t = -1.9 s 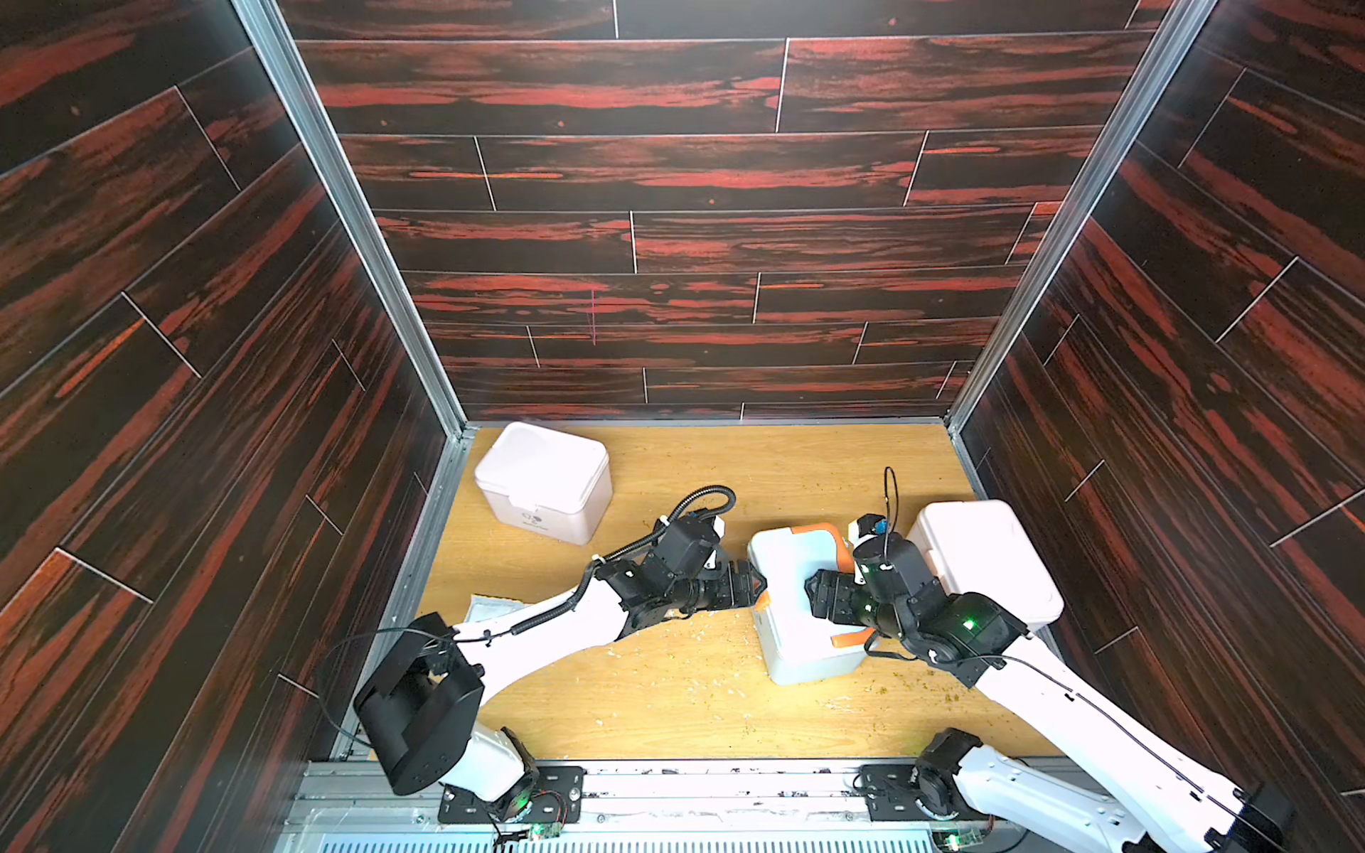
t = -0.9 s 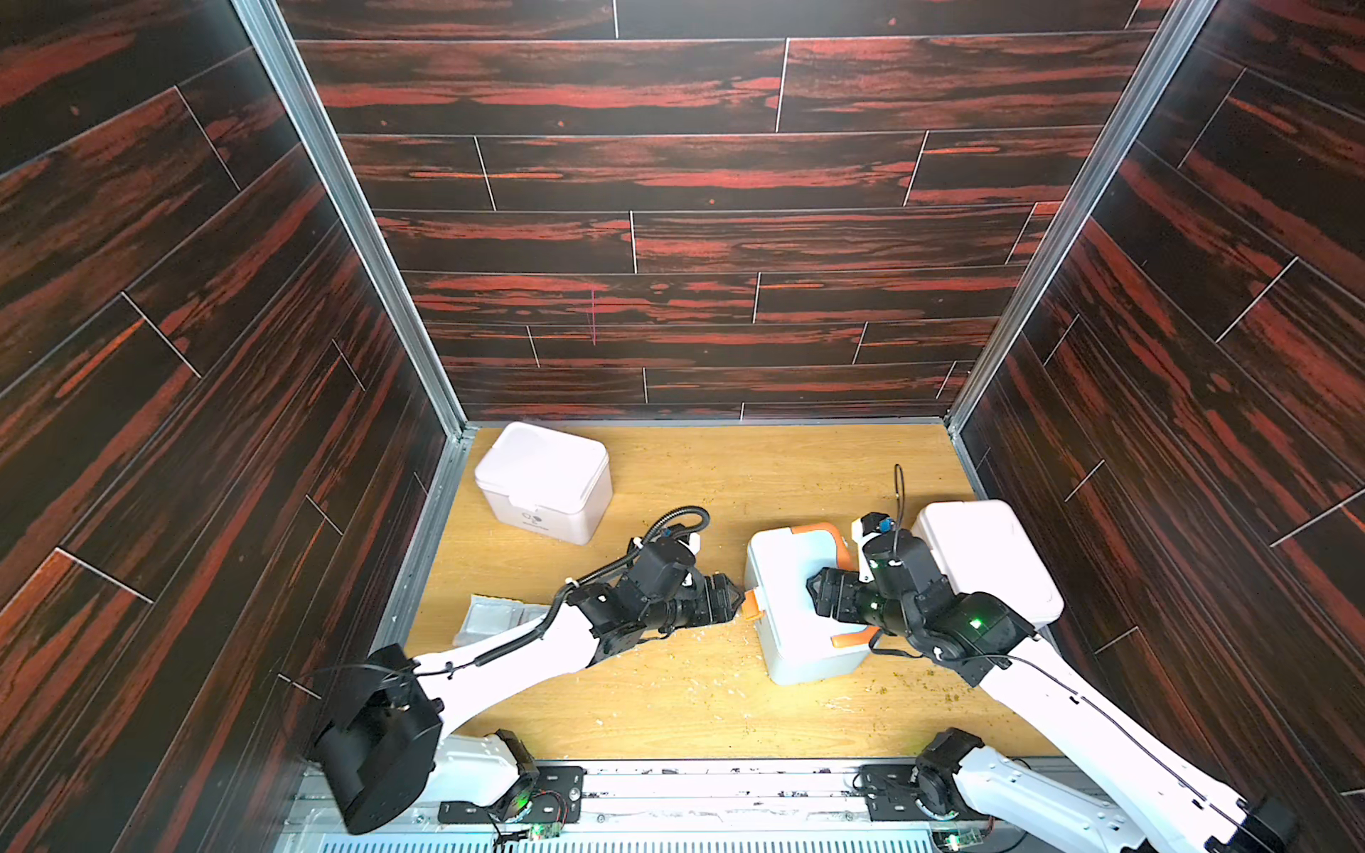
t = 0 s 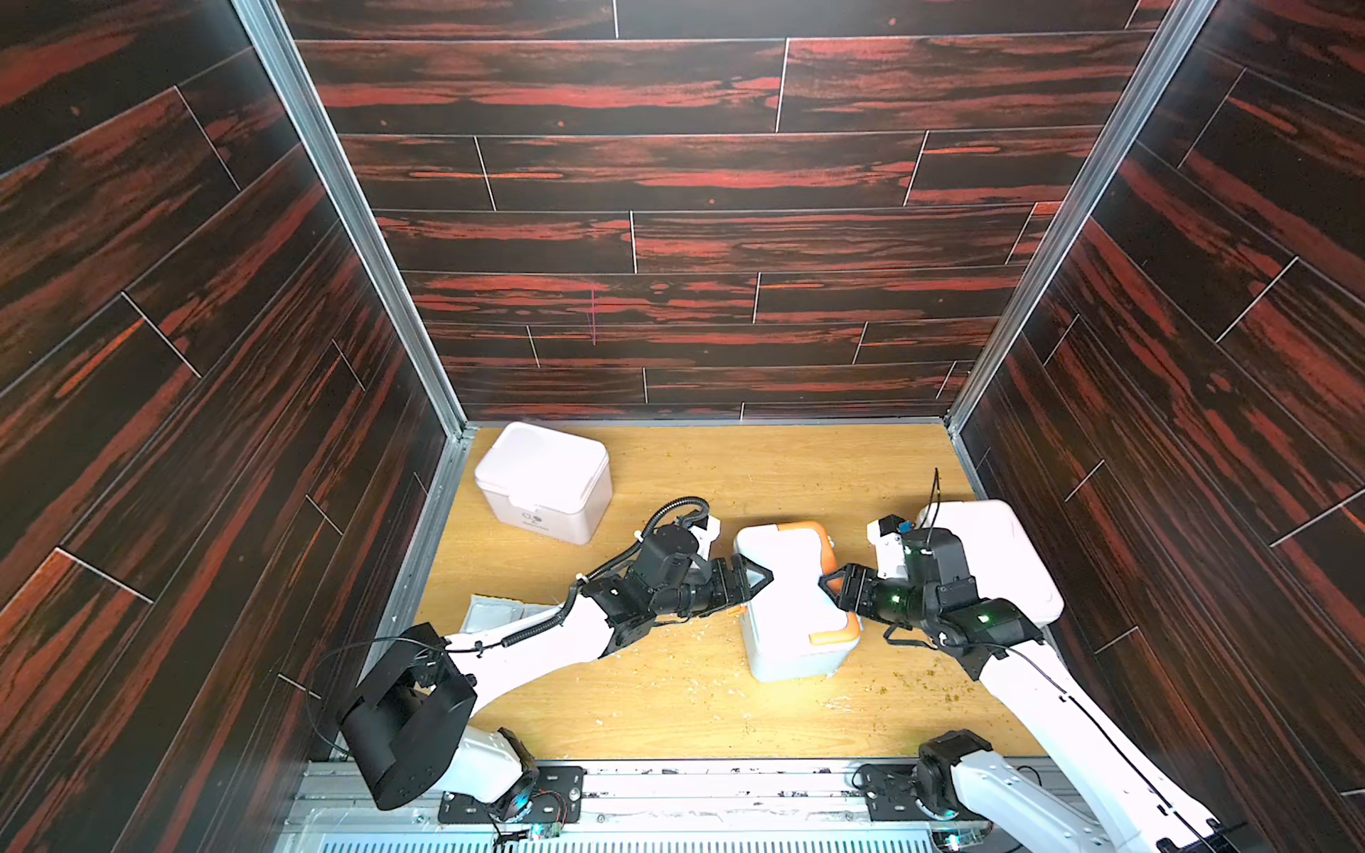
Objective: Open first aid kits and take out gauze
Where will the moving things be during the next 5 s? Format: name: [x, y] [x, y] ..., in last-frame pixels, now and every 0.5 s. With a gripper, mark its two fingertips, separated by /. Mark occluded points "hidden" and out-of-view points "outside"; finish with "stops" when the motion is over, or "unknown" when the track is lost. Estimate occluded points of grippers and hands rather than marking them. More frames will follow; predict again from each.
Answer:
light blue first aid kit with hinged lid: [798, 603] [782, 597] [766, 591] [774, 589] [785, 589] [785, 589] [798, 586] [811, 596] stops
robot's left gripper: [742, 590]/[773, 578] [728, 580]/[752, 559] [728, 565]/[751, 544] [804, 529]/[841, 517] [832, 556]/[882, 558] [756, 558]/[808, 567] [697, 576]/[750, 579] [695, 584]/[747, 585] [688, 580]/[736, 580] [751, 596]/[784, 600] [766, 607]/[784, 611]
robot's right gripper: [819, 582]/[845, 591] [802, 581]/[825, 591] [803, 572]/[841, 586] [887, 550]/[937, 576] [911, 552]/[966, 583] [893, 551]/[946, 568] [863, 559]/[916, 573] [921, 552]/[985, 580] [869, 556]/[925, 572] [831, 563]/[882, 572] [822, 575]/[868, 581]

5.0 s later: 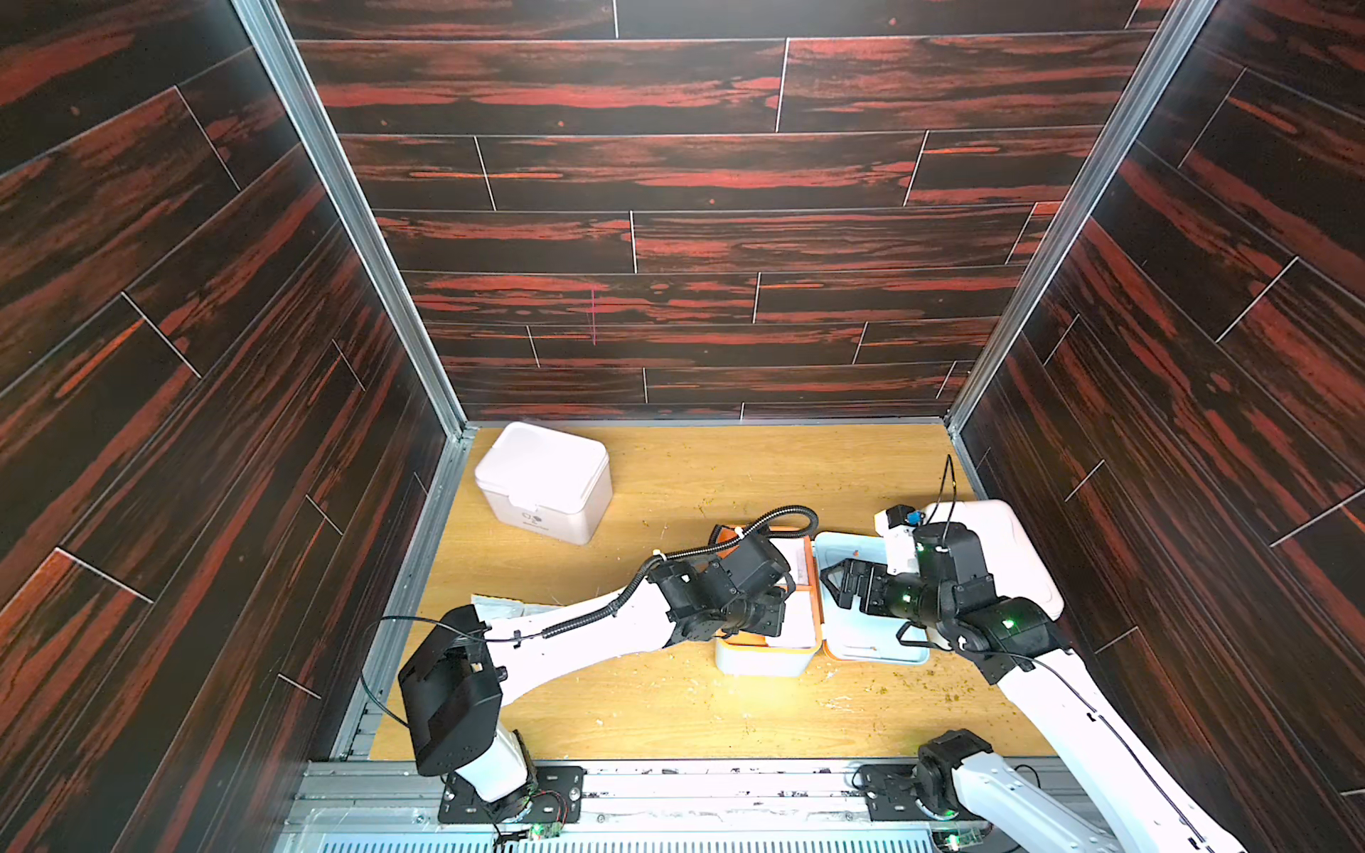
white gauze packet: [791, 616] [791, 616] [753, 589] [671, 565] [569, 563] [513, 574] [505, 572] [505, 572] [505, 572] hidden [505, 572]
robot's left gripper: [766, 607]/[784, 611] [770, 610]/[771, 610] [750, 591]/[751, 591] [641, 561]/[642, 561] [550, 567]/[551, 567] [491, 580]/[491, 580] [493, 587]/[493, 586] [494, 582]/[494, 581] [483, 590]/[495, 559] [514, 565]/[544, 518] [618, 562]/[664, 535]
robot's right gripper: [822, 575]/[868, 581] [817, 577]/[863, 583] [818, 577]/[861, 580] [797, 585]/[827, 573] [733, 606]/[763, 582] [695, 615]/[729, 586] [701, 618]/[736, 589] [707, 618]/[744, 588] [711, 614]/[748, 584] [723, 602]/[762, 574] [752, 589]/[798, 565]

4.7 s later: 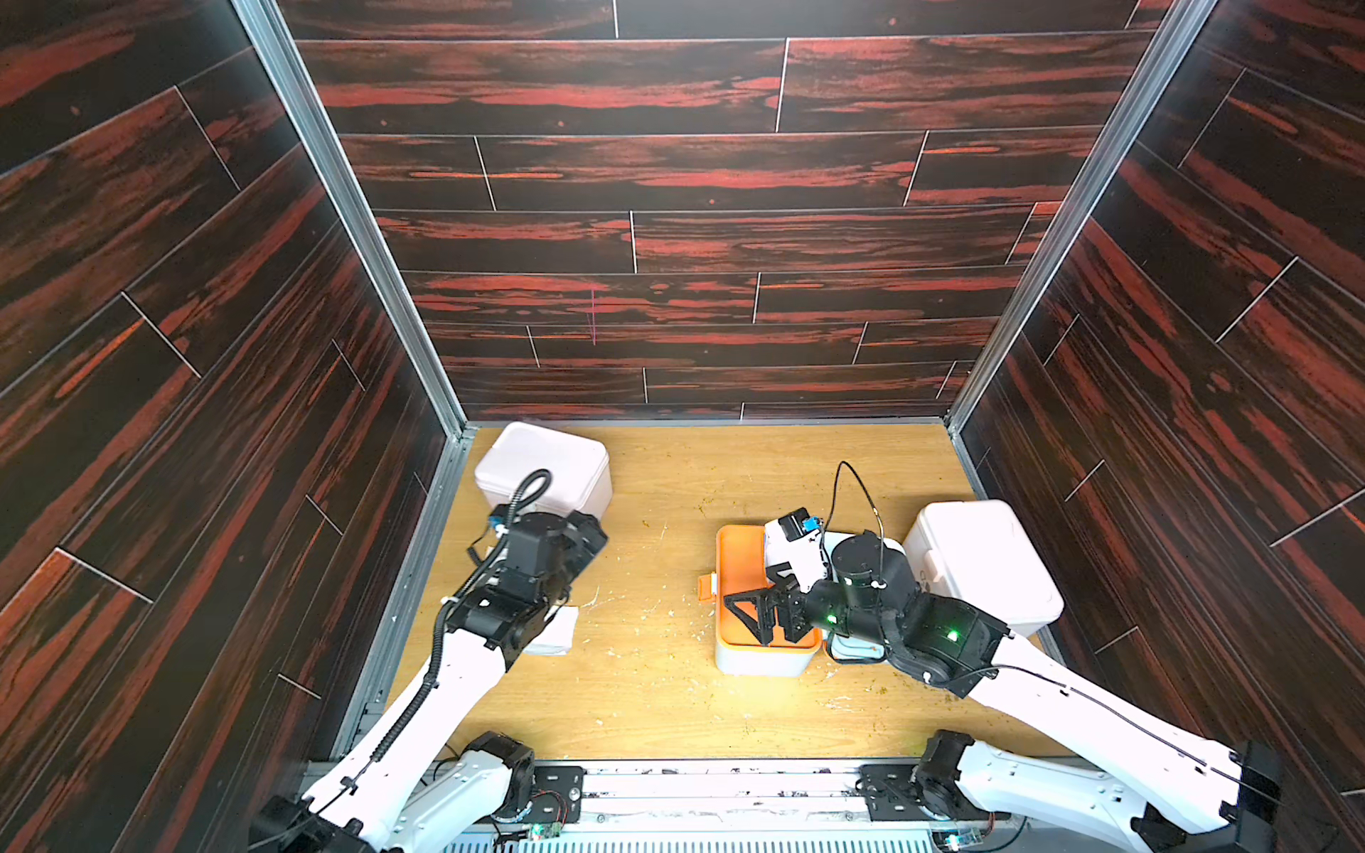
white gauze packet: [787, 561] [787, 561] [787, 561] [787, 561] [787, 561] [787, 561] [787, 561] [784, 547] [721, 535] [616, 548] [569, 576]
robot's left gripper: [559, 560]/[595, 521] [655, 553]/[705, 535] [733, 558]/[780, 562] [754, 560]/[783, 566] [755, 551]/[767, 554] [763, 547]/[772, 549] [766, 546]/[767, 546] [767, 525]/[768, 525] [703, 522]/[704, 522] [590, 540]/[591, 539] [540, 561]/[541, 561]
robot's right gripper: [725, 600]/[766, 573] [779, 577]/[828, 555] [835, 567]/[886, 567] [836, 578]/[880, 587] [818, 583]/[856, 587] [811, 585]/[853, 587] [810, 585]/[851, 586] [805, 581]/[843, 577] [768, 591]/[796, 574] [722, 604]/[755, 581] [717, 609]/[751, 585]

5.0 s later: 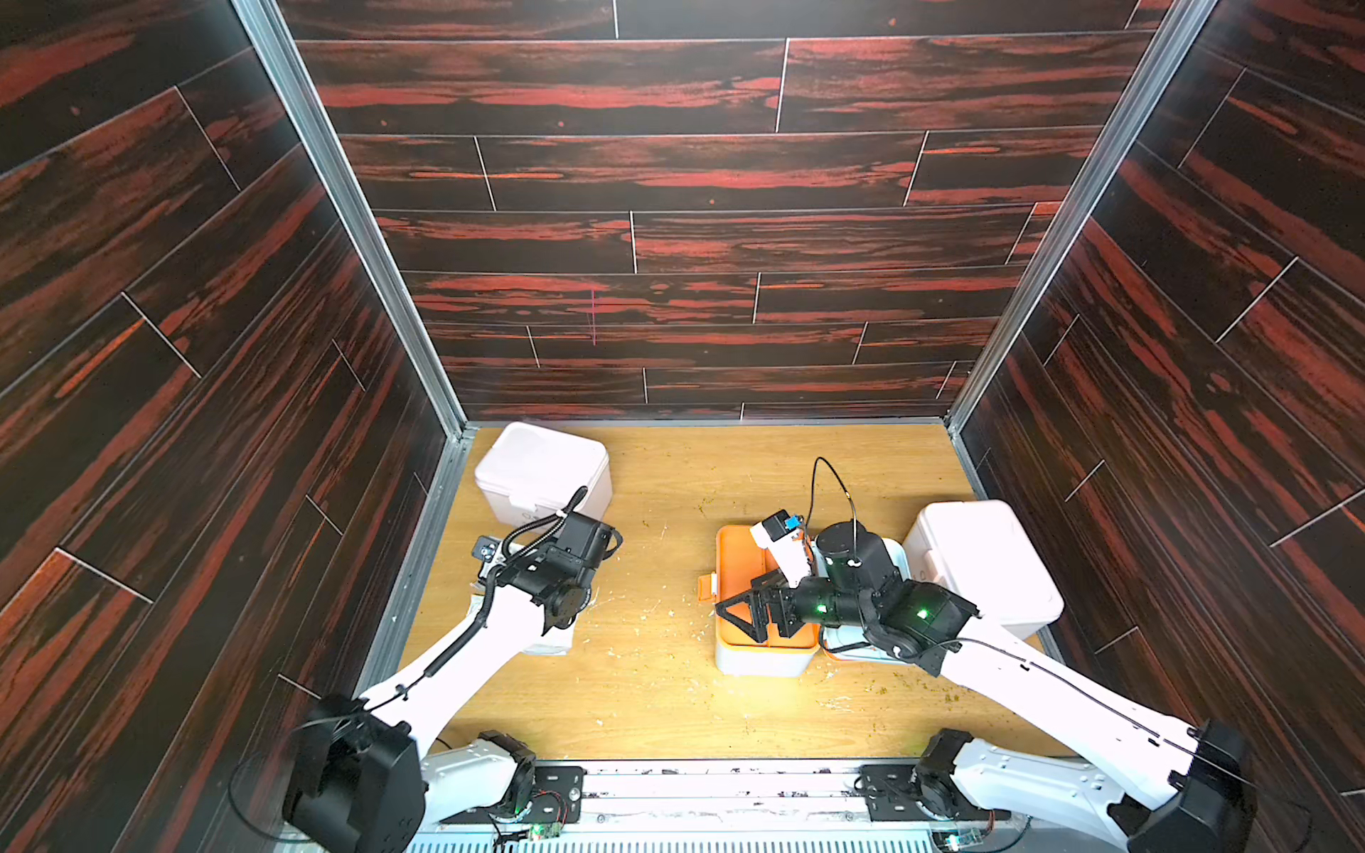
robot's left gripper: [540, 561]/[541, 561] [537, 572]/[538, 571] [540, 579]/[540, 578] [540, 597]/[542, 585] [533, 596]/[544, 552] [570, 557]/[606, 516] [650, 534]/[696, 524] [682, 541]/[726, 554] [674, 551]/[716, 570] stops
robot's right gripper: [717, 609]/[751, 585] [718, 607]/[753, 585] [718, 608]/[753, 585] [718, 608]/[753, 586] [721, 607]/[756, 584] [754, 609]/[789, 583] [787, 588]/[832, 575] [782, 568]/[828, 557] [771, 581]/[811, 576] [764, 567]/[792, 567] [752, 565]/[775, 565]

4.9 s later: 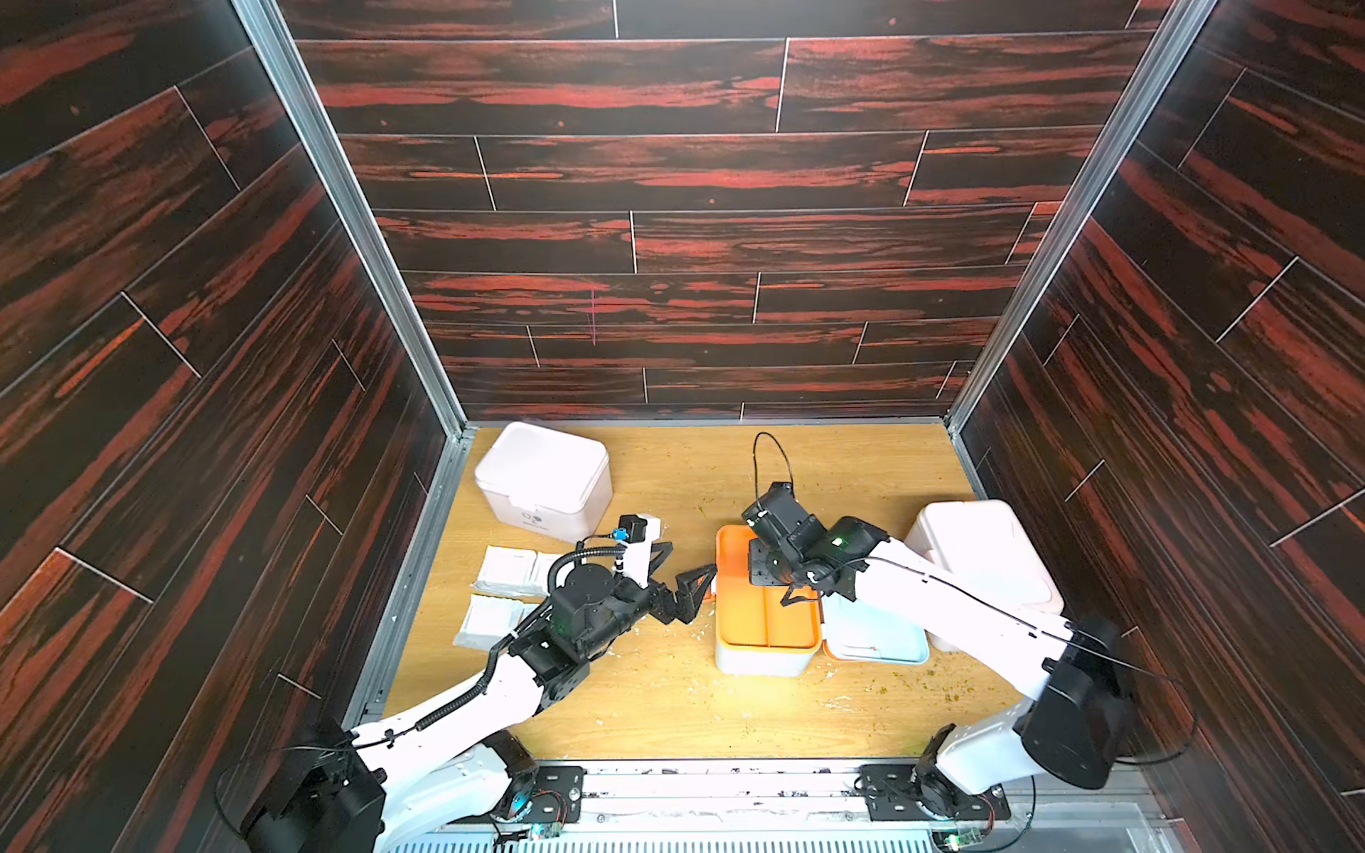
orange divided tray: [768, 586] [768, 586] [764, 582] [764, 582] [761, 574] [831, 573] [900, 572] [887, 569] [796, 559] [762, 562] [761, 576]
robot's right gripper: [754, 562]/[778, 562] [752, 568]/[767, 568] [758, 561]/[760, 561] [758, 559]/[760, 559] [756, 545]/[757, 545] [790, 519]/[792, 519] [892, 535]/[893, 535] [873, 533]/[875, 533] [767, 521]/[769, 521] [756, 535]/[758, 535] [755, 554]/[756, 554]

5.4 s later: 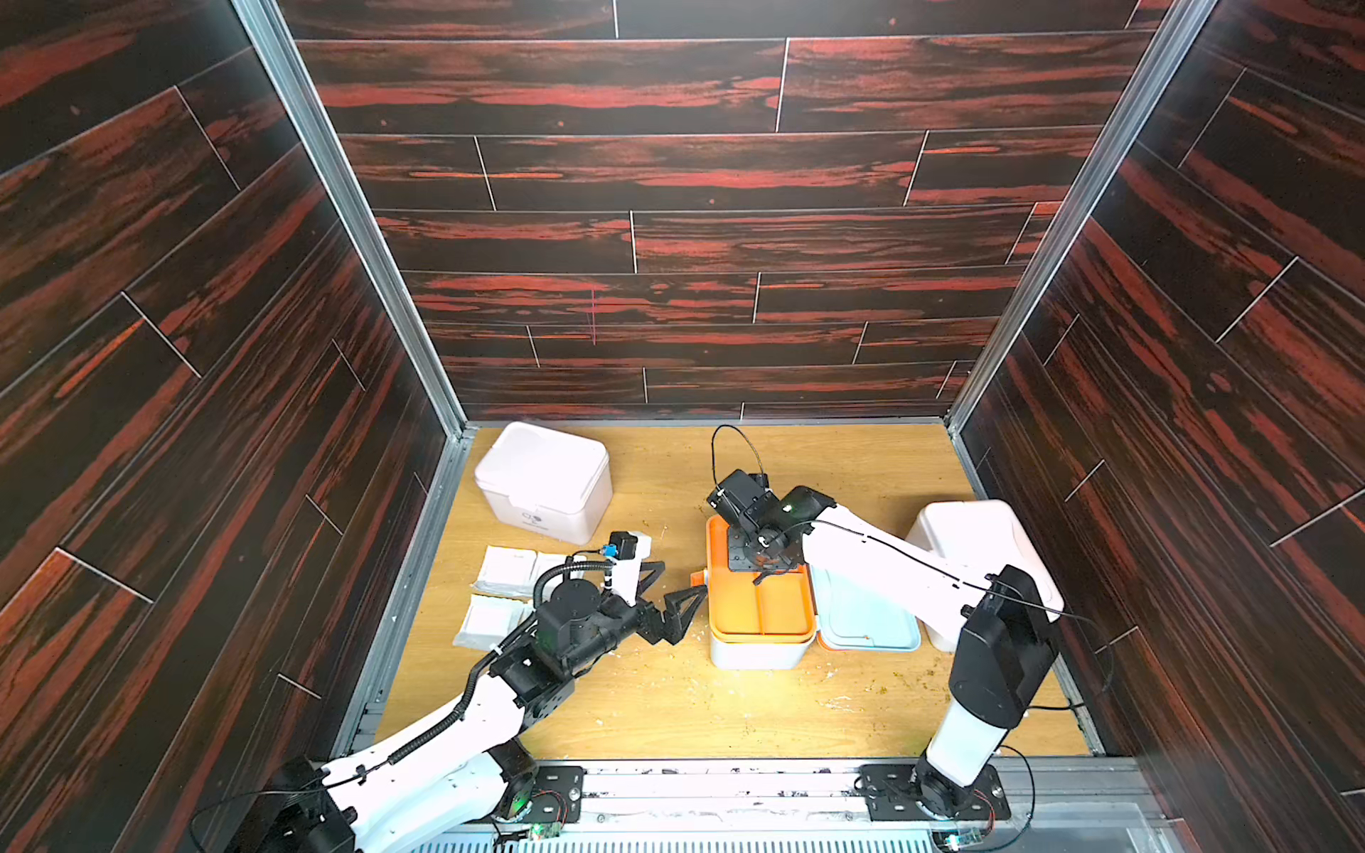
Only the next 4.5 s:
robot's left gripper: [664, 565]/[705, 589] [664, 565]/[705, 589] [664, 565]/[705, 589] [665, 566]/[705, 589] [665, 566]/[705, 589] [670, 565]/[710, 589] [730, 551]/[777, 576] [746, 579]/[795, 594] stops
robot's right gripper: [753, 555]/[755, 555] [754, 555]/[756, 555] [758, 555]/[760, 555] [753, 561]/[754, 561] [749, 563]/[755, 563] [741, 551]/[789, 552] [824, 561]/[874, 575] [875, 575]/[922, 607] [860, 579]/[895, 614] [866, 547]/[895, 578]

